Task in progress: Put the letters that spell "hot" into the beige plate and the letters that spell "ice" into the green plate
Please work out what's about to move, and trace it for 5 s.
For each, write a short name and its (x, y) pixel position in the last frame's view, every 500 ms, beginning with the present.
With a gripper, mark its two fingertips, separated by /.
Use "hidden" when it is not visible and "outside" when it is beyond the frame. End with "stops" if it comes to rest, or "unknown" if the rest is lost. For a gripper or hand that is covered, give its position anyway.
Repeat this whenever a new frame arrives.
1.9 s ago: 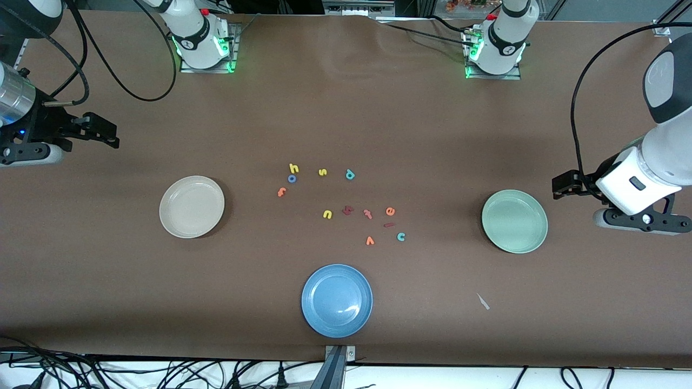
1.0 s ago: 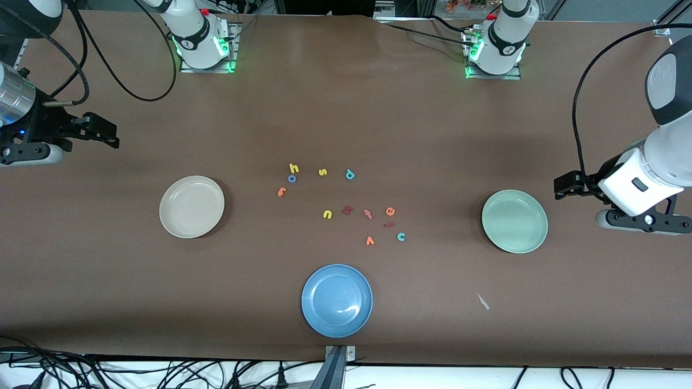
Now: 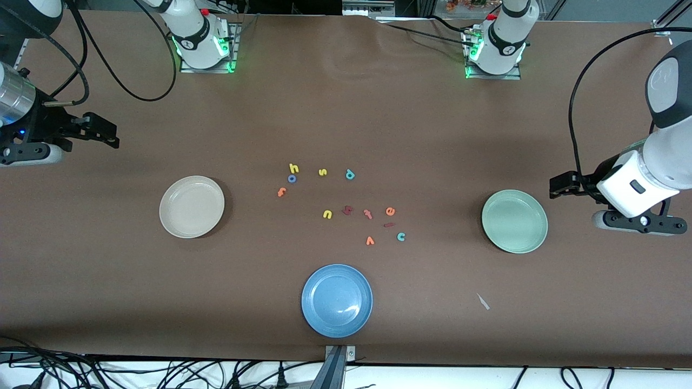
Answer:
robot's left gripper: (552, 194)/(595, 198) (552, 194)/(595, 198) (553, 194)/(596, 198) (554, 194)/(596, 198) (554, 194)/(597, 198) (501, 200)/(539, 199) (437, 224)/(466, 207) (402, 242)/(422, 220) (392, 240)/(407, 221) (393, 242)/(403, 228) (394, 240)/(402, 229)

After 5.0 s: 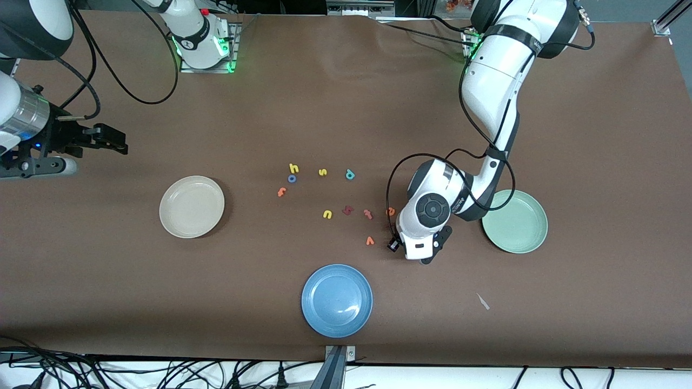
orange letter t: (281, 192) (281, 192) (281, 192) (281, 192) hidden hidden hidden (281, 192) (279, 192) hidden (175, 199)
robot's left gripper: (394, 240)/(402, 229) (396, 239)/(401, 233) (441, 236)/(447, 230) (503, 221)/(511, 218) (510, 212)/(518, 209) (501, 216)/(525, 209) (445, 230)/(471, 216) (387, 232)/(410, 220) (383, 227)/(399, 219) (378, 227)/(394, 220) (382, 226)/(391, 222)
robot's right gripper: (85, 153)/(125, 150) (130, 168)/(166, 162) (196, 204)/(228, 200) (240, 208)/(270, 207) (257, 200)/(285, 205) (268, 194)/(293, 200) (270, 191)/(294, 197) (277, 192)/(290, 195) (278, 194)/(284, 195) (211, 201)/(217, 201) (170, 197)/(184, 196)

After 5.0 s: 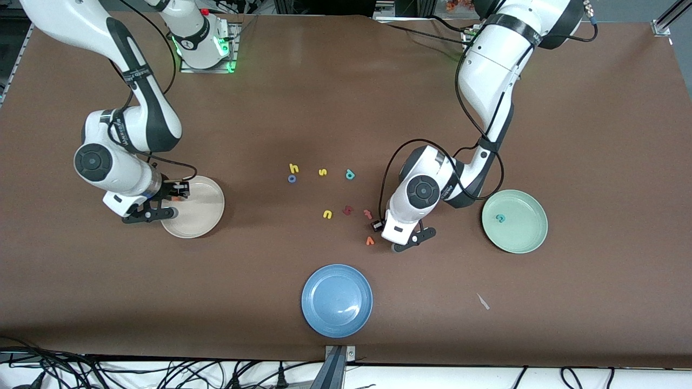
robot's left gripper: (382, 226)/(391, 222) (382, 226)/(390, 223) (409, 240)/(416, 235) (499, 225)/(508, 222) (525, 220)/(534, 219) (515, 226)/(540, 222) (467, 228)/(495, 218) (400, 222)/(423, 211) (382, 213)/(400, 204) stops
robot's right gripper: (170, 197)/(184, 195) (193, 193)/(216, 192) (245, 183)/(267, 184) (275, 177)/(296, 180) (279, 179)/(300, 181) (282, 179)/(300, 181) (285, 178)/(298, 180) (288, 179)/(296, 180) (250, 191)/(259, 191) (195, 204)/(203, 203) (182, 202)/(206, 197)

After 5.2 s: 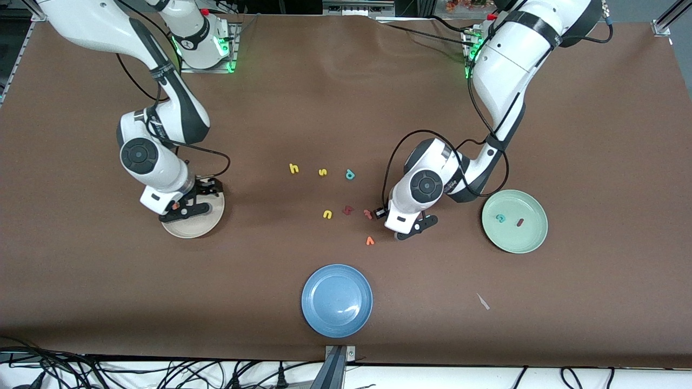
robot's left gripper: (383, 211)/(394, 206) (384, 212)/(392, 208) (413, 230)/(421, 225) (493, 215)/(502, 213) (514, 206)/(522, 205) (508, 208)/(530, 204) (533, 226)/(565, 221) (551, 222)/(589, 218) (565, 222)/(606, 220) (569, 222)/(612, 221) (572, 215)/(615, 215)
robot's right gripper: (189, 200)/(217, 194) (235, 184)/(263, 181) (263, 177)/(290, 176) (276, 173)/(302, 174) (278, 171)/(303, 172) (281, 170)/(302, 170) (286, 170)/(297, 170) (286, 172)/(295, 171) (252, 184)/(259, 183) (202, 197)/(210, 194) (181, 199)/(199, 192)

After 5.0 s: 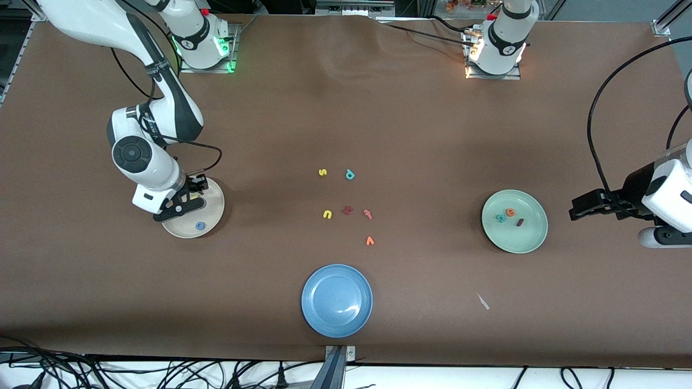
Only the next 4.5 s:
robot's left gripper: (572, 215)/(615, 215) (572, 215)/(615, 214) (562, 211)/(608, 210) (559, 200)/(603, 199) stops
robot's right gripper: (181, 199)/(199, 192) (173, 204)/(203, 195) (143, 194)/(180, 185) (86, 145)/(127, 141) (68, 143)/(110, 138) (70, 146)/(111, 141) (66, 146)/(108, 141) (55, 146)/(98, 141) stops

